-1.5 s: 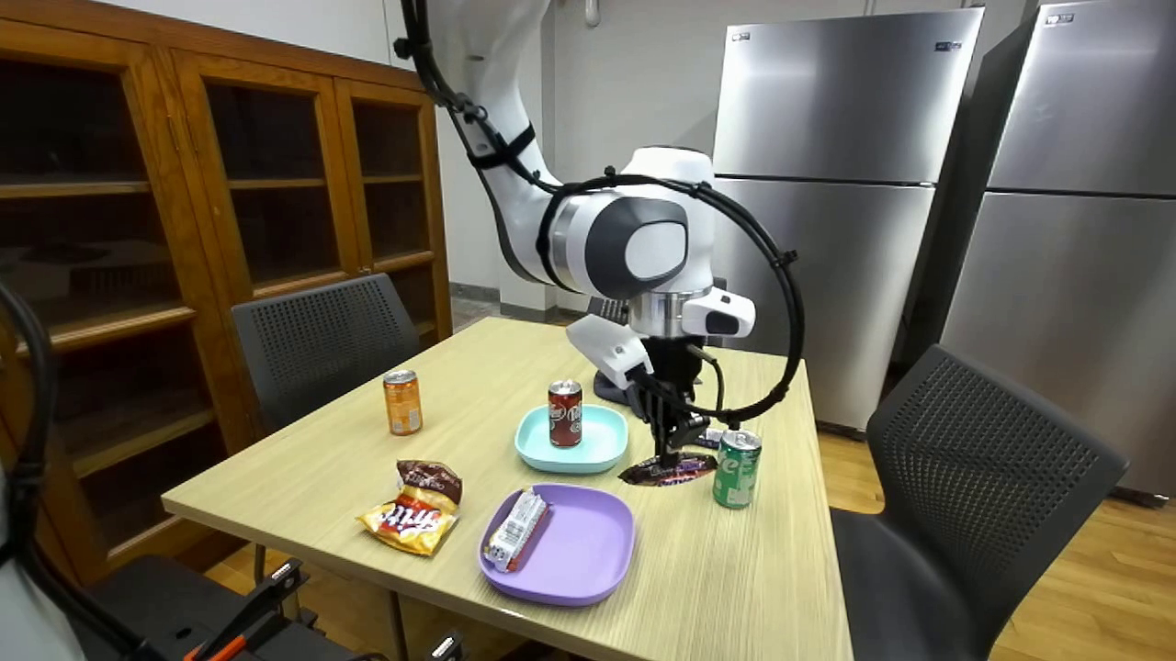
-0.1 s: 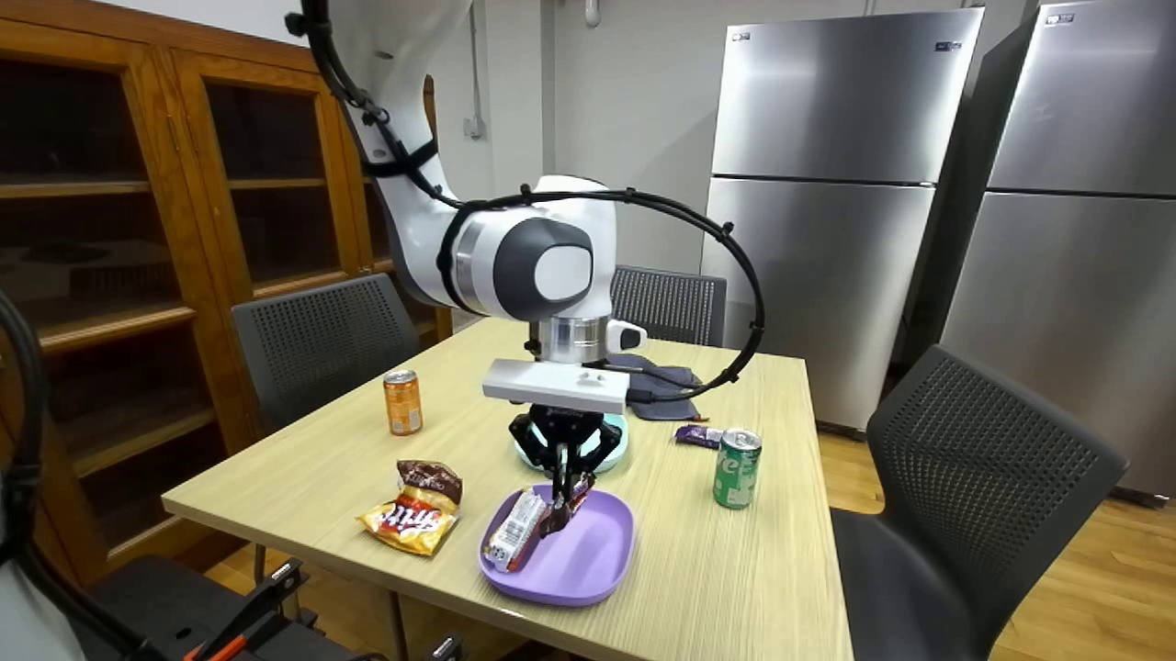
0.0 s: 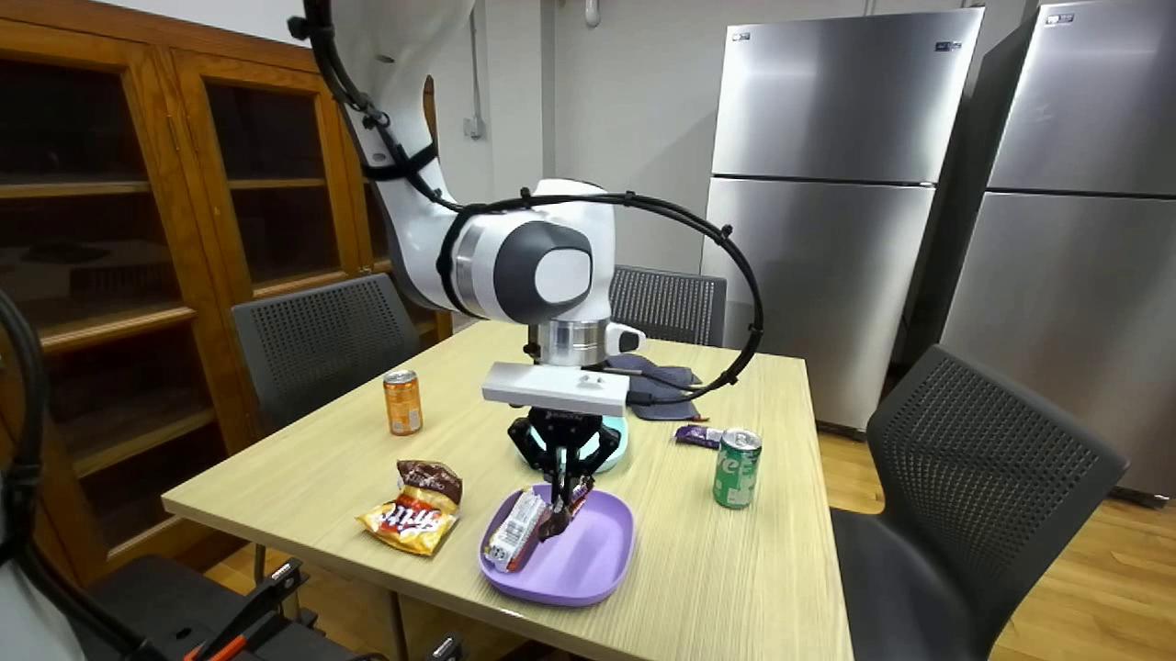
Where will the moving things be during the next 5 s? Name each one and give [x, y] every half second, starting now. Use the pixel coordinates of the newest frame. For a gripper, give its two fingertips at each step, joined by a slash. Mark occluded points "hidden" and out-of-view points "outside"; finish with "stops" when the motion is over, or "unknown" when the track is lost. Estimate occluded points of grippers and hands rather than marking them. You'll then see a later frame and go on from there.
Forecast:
dark brown snack bar: [562, 509] [560, 522] [558, 535] [556, 545] stops
gripper: [566, 502]/[558, 501] [559, 520]/[552, 520] [557, 526]/[549, 526] [565, 526]/[539, 526] [596, 502]/[534, 498] [642, 469]/[581, 456] [658, 460]/[600, 445] [658, 461]/[600, 446] [682, 445]/[628, 425] [720, 440]/[671, 419] [748, 446]/[701, 424]

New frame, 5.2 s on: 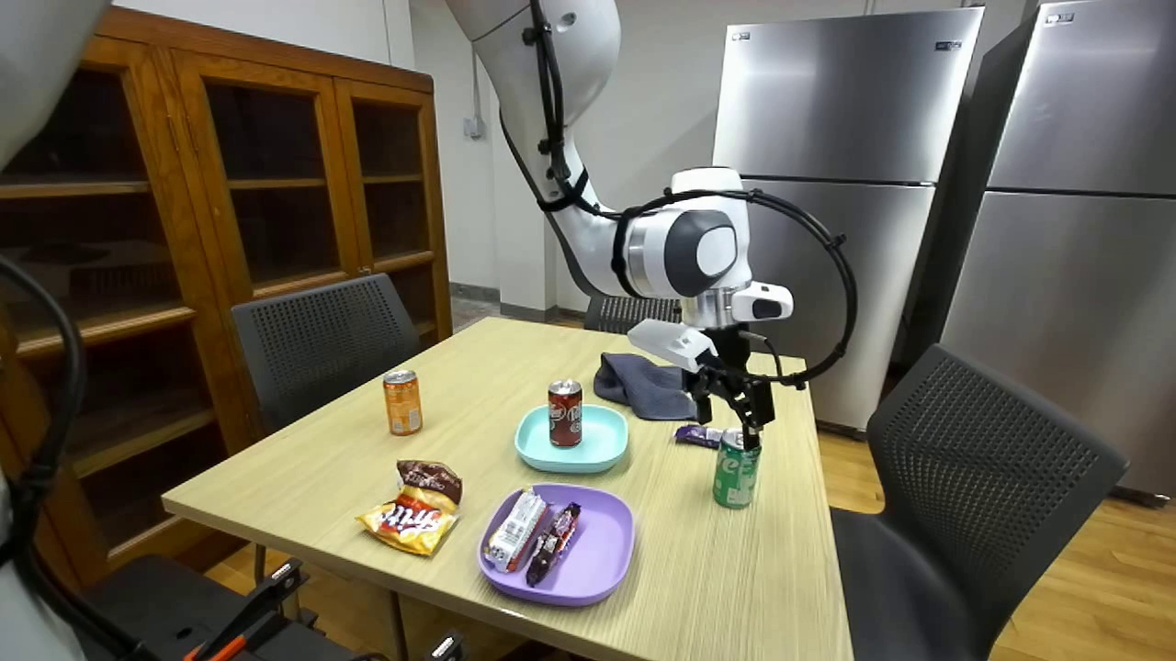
green soda can: [737, 470] [737, 470] [737, 470] [737, 470] [737, 468] [729, 455] [719, 441] [695, 429] [667, 418] [638, 407] [607, 404]
gripper: [752, 448]/[706, 426] [757, 454]/[712, 432] [758, 460]/[715, 437] [761, 464]/[719, 442] [757, 464]/[729, 448] [756, 463]/[728, 447] [742, 441]/[714, 425] [716, 420]/[690, 405] [693, 405]/[668, 389] [657, 404]/[635, 388] [621, 403]/[604, 387]

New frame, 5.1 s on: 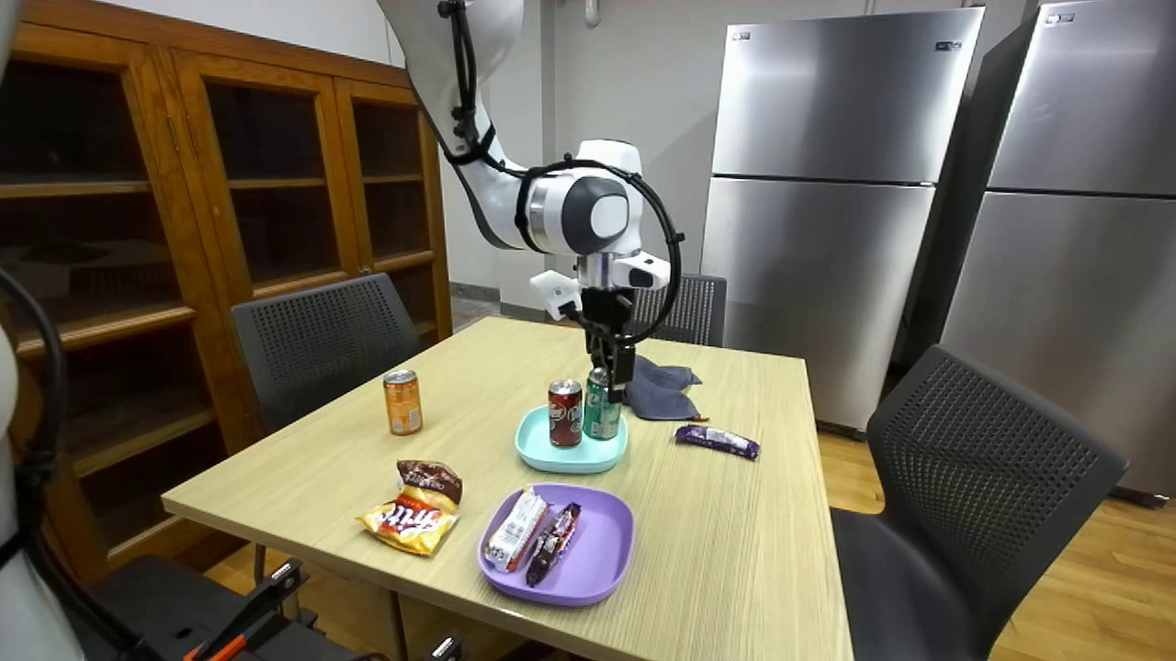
gripper: [617, 402]/[601, 386] [600, 400]/[590, 383] [604, 410]/[595, 393] [612, 415]/[604, 399] [617, 417]/[610, 401] [618, 418]/[610, 401] [623, 415]/[611, 391] [639, 404]/[627, 380] [660, 405]/[647, 380] stops

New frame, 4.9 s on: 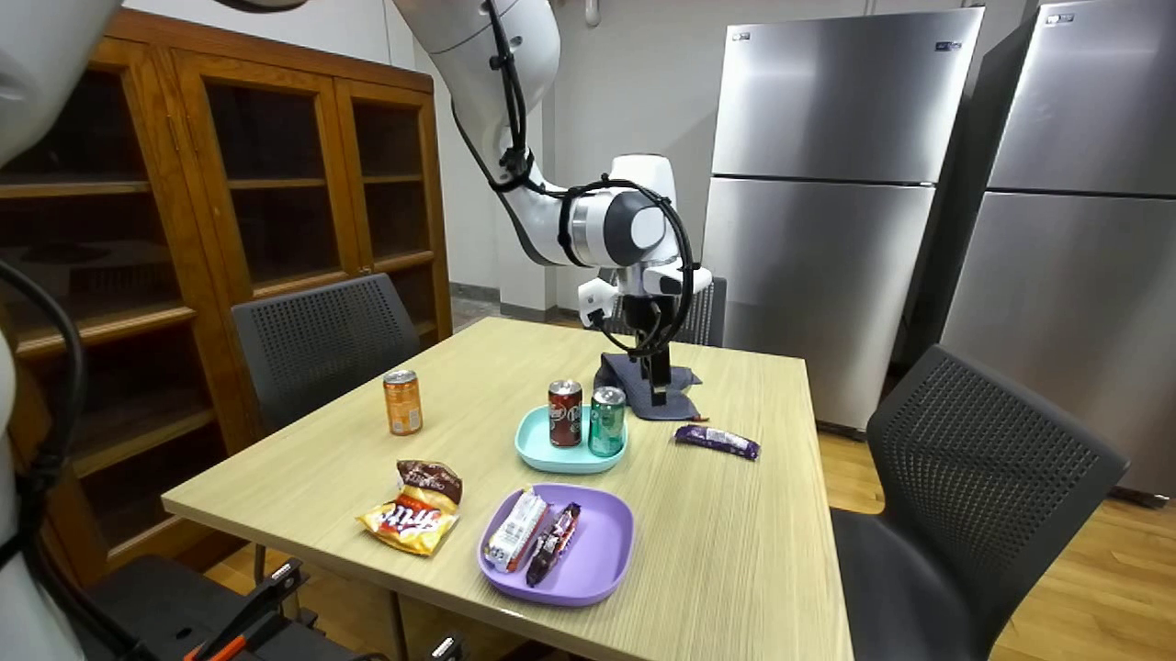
gripper: [661, 405]/[648, 380] [658, 409]/[653, 385] [669, 402]/[672, 380] [692, 410]/[695, 389] [700, 423]/[703, 401] [702, 431]/[704, 411] [705, 437]/[708, 417] [705, 437]/[708, 417] [704, 448]/[707, 427] stops

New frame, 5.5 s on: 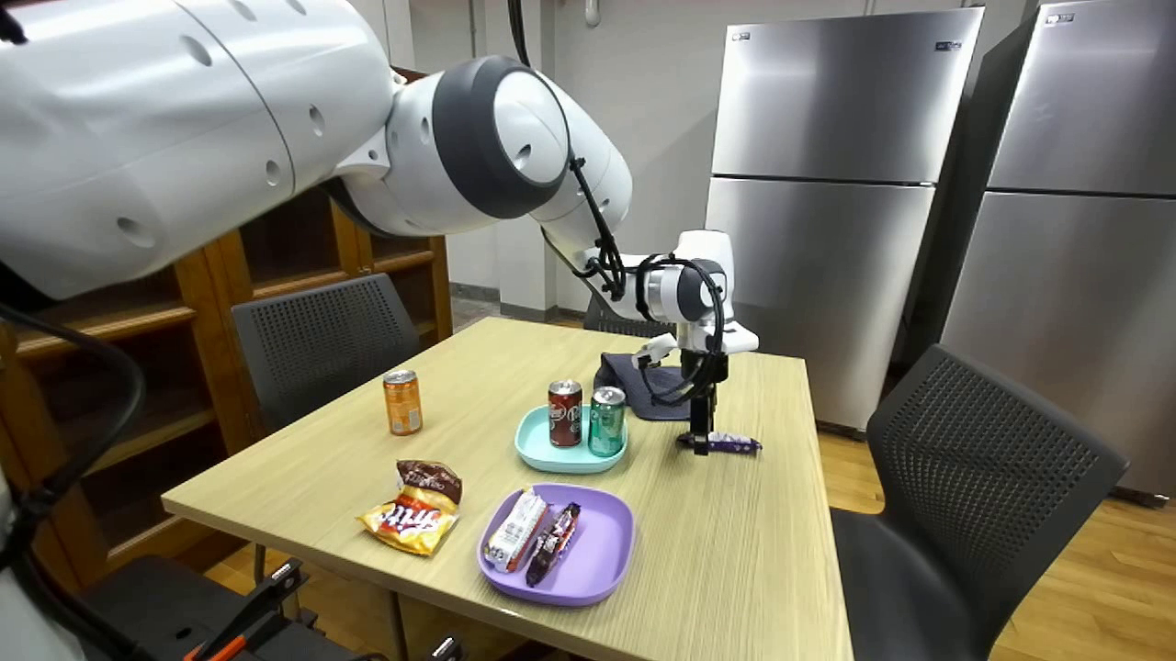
purple snack bar: [718, 442] [720, 447] [720, 449] [729, 450] [733, 444] [739, 441] [741, 447] [723, 460] [693, 467] [664, 470] [639, 472]
gripper: [704, 456]/[707, 435] [707, 455]/[708, 445] [709, 450]/[709, 446] [719, 446]/[719, 445] [725, 443]/[725, 441] [728, 438]/[728, 437] [737, 443]/[737, 441] [712, 458]/[712, 456] [682, 464]/[681, 462] [651, 471]/[650, 469] [629, 472]/[626, 471]

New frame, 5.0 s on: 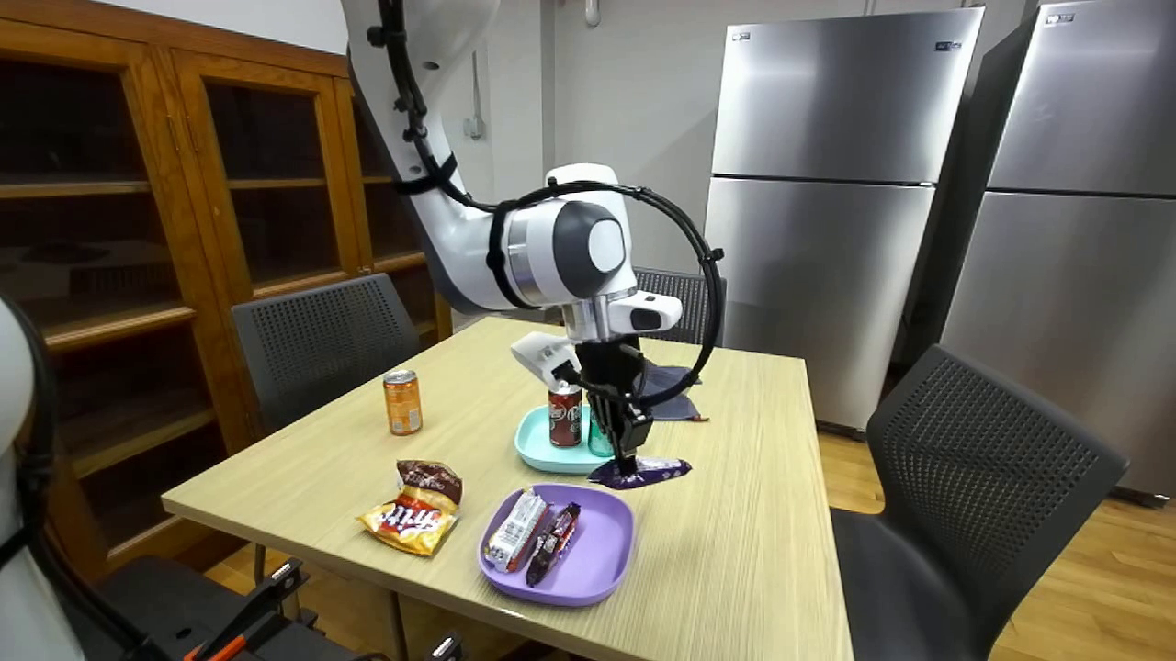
purple snack bar: [639, 472] [614, 482] [595, 503] [594, 520] [594, 542] [594, 555] stops
gripper: [629, 472]/[626, 471] [606, 483]/[603, 481] [589, 503]/[586, 502] [588, 514]/[581, 513] [605, 514]/[565, 504] [617, 505]/[558, 490] [617, 505]/[558, 490] [612, 484]/[552, 472] [580, 424]/[521, 418] [533, 393]/[476, 387] [497, 369]/[441, 366]

